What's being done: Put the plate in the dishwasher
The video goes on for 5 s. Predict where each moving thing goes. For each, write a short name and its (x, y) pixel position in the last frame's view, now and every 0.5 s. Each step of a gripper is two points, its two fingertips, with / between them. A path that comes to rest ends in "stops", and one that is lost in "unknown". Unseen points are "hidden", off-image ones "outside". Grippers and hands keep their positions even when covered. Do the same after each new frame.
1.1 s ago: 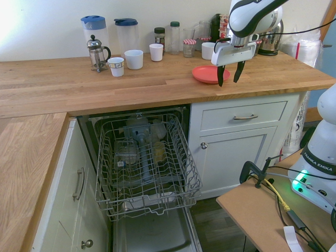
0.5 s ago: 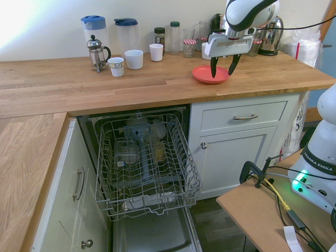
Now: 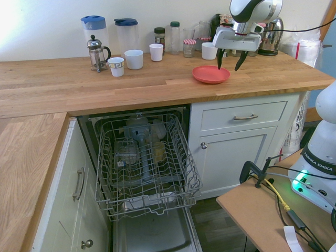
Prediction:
red plate: (211, 75) (211, 75) (211, 75) (211, 75) (211, 75) (207, 75) (205, 75) (204, 68) (198, 53) (180, 59) (169, 70)
robot gripper: (219, 69)/(236, 70) (219, 69)/(234, 73) (218, 69)/(233, 74) (216, 69)/(230, 75) (214, 72)/(227, 76) (216, 74)/(224, 76) (218, 75)/(221, 76) (220, 62)/(221, 62) (213, 43)/(215, 42) (194, 44)/(195, 42) (179, 51)/(179, 50)

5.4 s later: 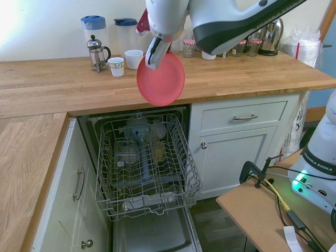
red plate: (161, 78) (144, 113) (131, 135) (125, 154) (125, 165) hidden hidden hidden hidden hidden hidden
robot gripper: (166, 58)/(166, 56) (148, 96)/(148, 93) (133, 120)/(133, 118) (123, 143)/(123, 141) (121, 156)/(121, 154) (120, 156)/(120, 154) (119, 159)/(119, 157) (118, 165)/(118, 163) (119, 177)/(119, 169) (116, 182)/(117, 164) (109, 174)/(111, 155)

